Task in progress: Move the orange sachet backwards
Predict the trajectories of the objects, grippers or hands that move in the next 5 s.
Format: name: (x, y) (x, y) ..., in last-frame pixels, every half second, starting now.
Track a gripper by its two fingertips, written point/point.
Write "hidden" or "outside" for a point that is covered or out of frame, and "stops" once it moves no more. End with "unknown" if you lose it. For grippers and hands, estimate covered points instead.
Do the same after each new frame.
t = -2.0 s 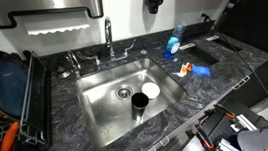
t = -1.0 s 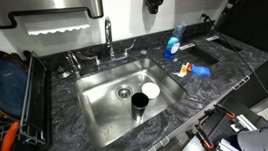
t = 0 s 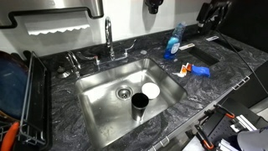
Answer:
gripper: (212, 29)/(200, 32) (214, 30)/(200, 32) (211, 29)/(197, 32) (213, 38)/(194, 40) (210, 53)/(191, 51) (201, 65)/(184, 60) (198, 68)/(182, 64) (196, 69)/(180, 64) (183, 70)/(170, 64) (183, 70)/(172, 63) (187, 67)/(175, 62)

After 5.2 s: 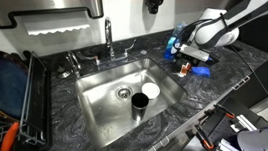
orange sachet: (183, 70) (185, 70) (188, 71) (187, 72) (183, 70) (176, 65) (166, 63) (159, 60) (157, 57) stops
gripper: (188, 69)/(176, 64) (192, 73)/(180, 68) (191, 73)/(184, 70) (186, 72)/(186, 72) (182, 70)/(182, 70) (176, 65)/(175, 65) (165, 63)/(165, 63) (158, 61)/(158, 60) (156, 57)/(156, 57) (158, 57)/(155, 54) (165, 57)/(158, 51)

